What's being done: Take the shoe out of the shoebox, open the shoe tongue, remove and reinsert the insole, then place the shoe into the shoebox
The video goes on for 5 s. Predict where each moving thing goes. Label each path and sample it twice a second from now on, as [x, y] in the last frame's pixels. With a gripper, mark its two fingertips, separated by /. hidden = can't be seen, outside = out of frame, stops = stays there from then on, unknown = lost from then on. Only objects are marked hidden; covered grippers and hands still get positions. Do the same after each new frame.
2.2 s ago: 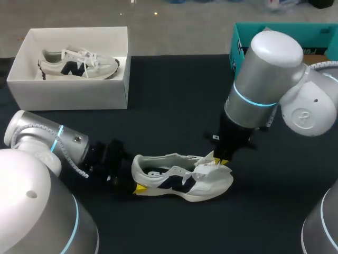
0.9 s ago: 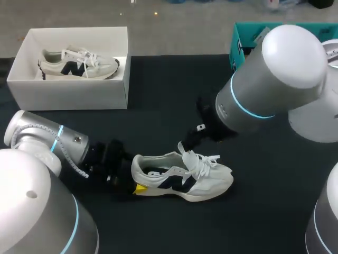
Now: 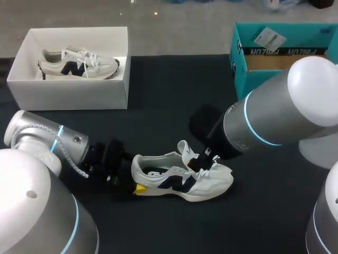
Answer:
robot's right gripper: [190, 166]/[206, 143] [195, 155]/[196, 150] [184, 151]/[184, 151] [165, 162]/[165, 162] [166, 163]/[166, 163] [171, 165]/[171, 165] [171, 169]/[171, 169] [170, 169]/[170, 169] [172, 172]/[172, 172] [171, 174]/[173, 168] [173, 181]/[175, 171]

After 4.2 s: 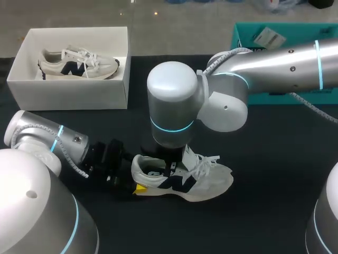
black insole with white logo: [181, 179] [181, 180] [181, 180] [181, 180] [181, 180] [181, 177] [180, 173] [178, 169] [177, 169] stops
robot's right gripper: [173, 172]/[173, 172] [172, 178]/[174, 168] [173, 183]/[176, 173] [175, 181]/[175, 180] [172, 178]/[172, 178] [171, 172]/[171, 171] [175, 165]/[175, 164] [172, 160]/[172, 160] [169, 162]/[170, 158] [166, 167]/[170, 149] [160, 166]/[164, 148]

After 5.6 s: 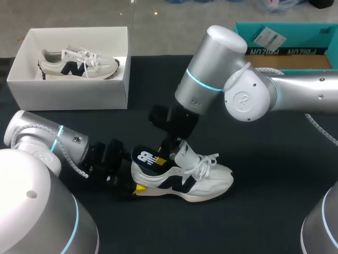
black insole with white logo: [175, 170] [171, 166] [163, 156] [157, 141] [154, 126] [155, 117] [157, 108] [169, 107] [179, 109] [193, 109] [214, 110]
robot's right gripper: [158, 164]/[160, 158] [157, 154]/[157, 154] [155, 141]/[155, 141] [151, 126]/[151, 125] [146, 103]/[146, 102] [149, 103]/[149, 103] [148, 87]/[149, 87] [173, 85]/[173, 85] [181, 87]/[181, 87] [196, 87]/[196, 87] [216, 89]/[217, 89]

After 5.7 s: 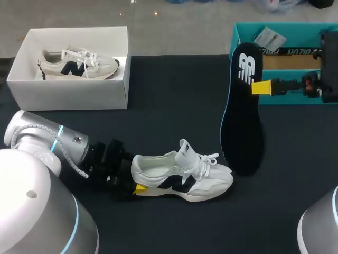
black insole with white logo: [243, 111] [245, 116] [246, 120] [248, 125] [251, 130] stops
robot's left gripper: [148, 169]/[146, 189] [148, 169]/[146, 189] [148, 169]/[146, 189] [148, 169]/[146, 189] [148, 169]/[146, 189] [148, 168]/[146, 190] [145, 168]/[141, 188] [143, 164]/[138, 185] [140, 157]/[135, 179] [138, 153]/[133, 175] [138, 153]/[133, 177]
robot's right gripper: [251, 89]/[252, 89] [254, 95]/[254, 95] [252, 97]/[252, 97] [253, 101]/[253, 101] [254, 106]/[254, 106] [255, 108]/[256, 108] stops

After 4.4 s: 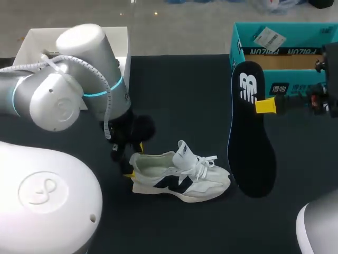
robot's left gripper: [139, 153]/[133, 176] [137, 153]/[132, 176] [138, 153]/[134, 176] [138, 153]/[134, 176] [138, 153]/[134, 176] [138, 153]/[134, 176] [138, 153]/[134, 176] [138, 153]/[134, 176] [139, 148]/[135, 172] [152, 133]/[146, 157] [171, 132]/[167, 156]

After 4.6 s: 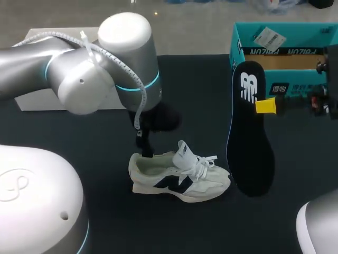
white sneaker with black logo: [179, 176] [179, 176] [179, 176] [179, 176] [178, 174] [166, 160] [163, 154] [166, 151] stops
robot's left gripper: [156, 132]/[151, 157] [173, 133]/[168, 157] [175, 144]/[172, 159] [175, 156]/[175, 158] [175, 155]/[175, 157] [161, 138]/[160, 140] [163, 132]/[161, 133] [164, 131]/[162, 131] [173, 133]/[172, 132] [167, 135]/[166, 135] [170, 134]/[169, 133]

